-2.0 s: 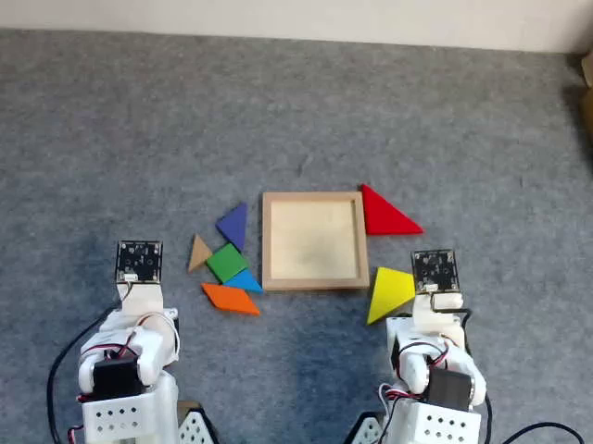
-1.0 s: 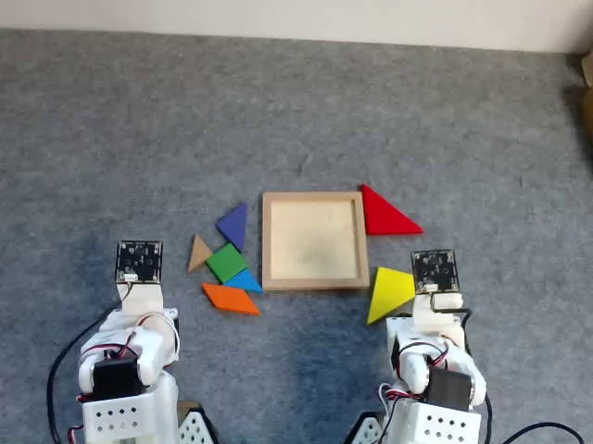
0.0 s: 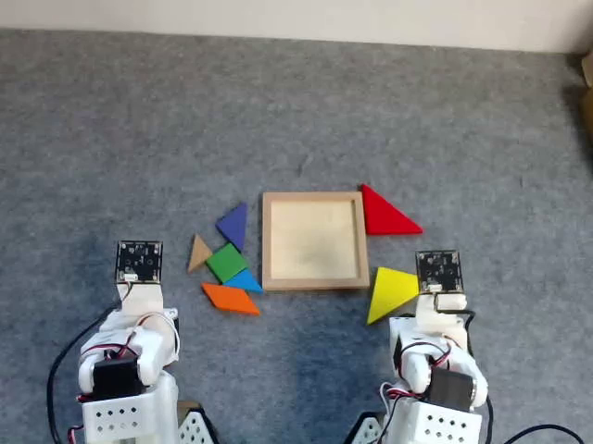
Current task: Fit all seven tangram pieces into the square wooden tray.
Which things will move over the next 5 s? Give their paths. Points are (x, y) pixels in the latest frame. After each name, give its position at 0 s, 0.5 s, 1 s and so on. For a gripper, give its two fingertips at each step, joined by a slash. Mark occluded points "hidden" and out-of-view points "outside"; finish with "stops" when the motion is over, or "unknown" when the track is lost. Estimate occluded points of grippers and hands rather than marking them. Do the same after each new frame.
right gripper: (422, 309)/(429, 309) (422, 309)/(429, 309) (422, 309)/(429, 309) (422, 309)/(429, 309) (422, 309)/(429, 309) (420, 309)/(428, 309) (419, 304)/(426, 304) (437, 281)/(445, 281) (428, 240)/(437, 238) (397, 202)/(410, 199) (375, 211)/(403, 203)

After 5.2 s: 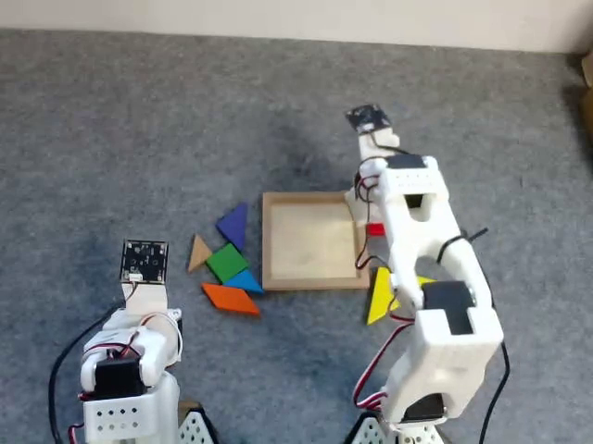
large red triangle: (385, 216) (390, 221) (395, 225) (399, 227) (400, 228) (403, 228) (405, 230) (383, 228) (351, 223) (343, 219) (347, 225)
right gripper: (367, 218)/(403, 208) (372, 221)/(407, 211) (378, 224)/(412, 214) (381, 229)/(411, 214) (382, 235)/(407, 216) (385, 237)/(407, 216) (388, 237)/(410, 218) (365, 231)/(389, 215) (331, 221)/(358, 211) (316, 214)/(349, 212) (315, 214)/(355, 213)

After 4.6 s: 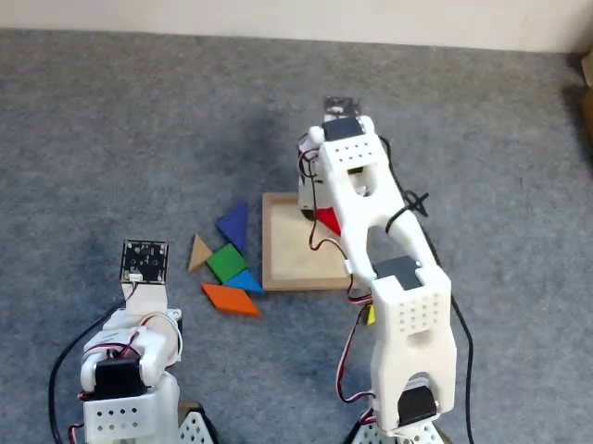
large red triangle: (343, 219) (347, 227) (347, 227) (341, 233) (338, 239) (344, 241) stops
right gripper: (316, 214)/(349, 212) (315, 215)/(356, 213) (318, 219)/(353, 210) (328, 228)/(350, 220) (339, 237)/(349, 230) (352, 243)/(361, 237) (365, 233)/(375, 229) (379, 242)/(392, 243) (393, 262)/(410, 271) (392, 276)/(416, 295) (379, 281)/(409, 305)

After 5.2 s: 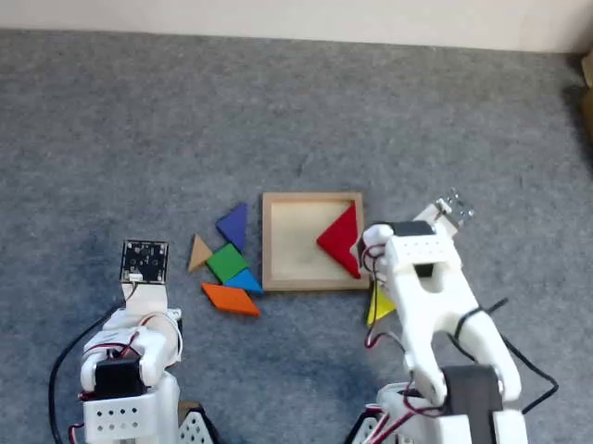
large yellow triangle: (391, 290) (397, 296) (399, 298) (404, 279) (410, 265) hidden (345, 216) hidden hidden hidden (314, 208)
right gripper: (377, 283)/(409, 307) (379, 290)/(408, 310) (384, 290)/(408, 312) (388, 271)/(412, 291) (387, 256)/(415, 261) (366, 246)/(390, 235) (337, 236)/(354, 213) (321, 231)/(332, 204) (319, 225)/(327, 202) (321, 216)/(330, 200) (323, 207)/(332, 199)

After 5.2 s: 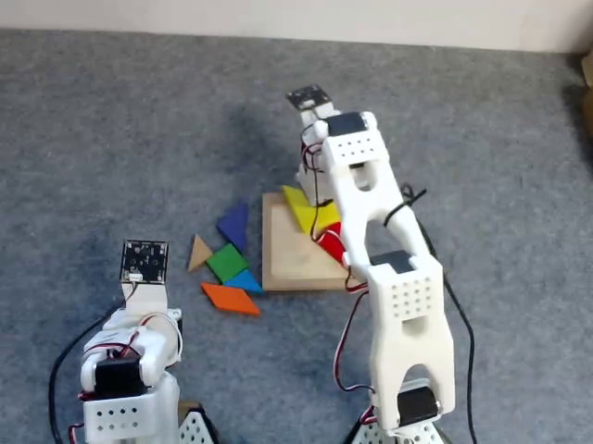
large yellow triangle: (314, 208) (306, 215) (305, 218) (312, 215) stops
right gripper: (323, 203)/(333, 198) (314, 215)/(322, 208) (313, 215)/(321, 209) (320, 218)/(328, 211) (326, 194)/(335, 188) (356, 214)/(365, 211) (393, 248)/(401, 247) (429, 281)/(437, 283) (431, 318)/(439, 321) (423, 323)/(430, 326) (420, 320)/(427, 323)

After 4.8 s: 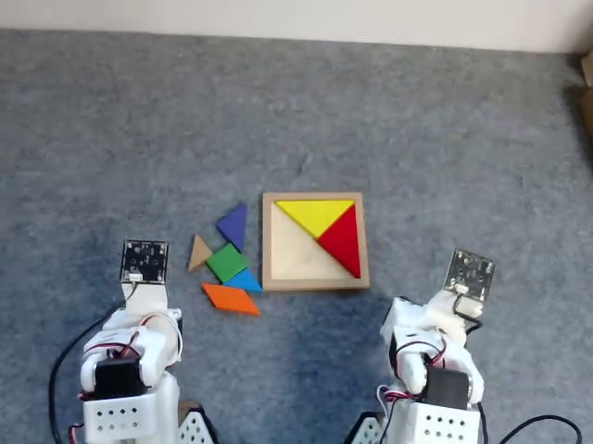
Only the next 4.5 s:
small tan triangle: (199, 253) (199, 253) (199, 253) (199, 253) (199, 253) (199, 253) (199, 253) (199, 253) (191, 254) (185, 254)
left gripper: (150, 305)/(158, 305) (144, 292)/(152, 293) (137, 277)/(145, 278) (142, 252)/(160, 258) (173, 238)/(219, 256) (207, 225)/(246, 241) (184, 233)/(223, 244) (176, 251)/(215, 262) (175, 251)/(207, 259) (174, 251)/(202, 258)

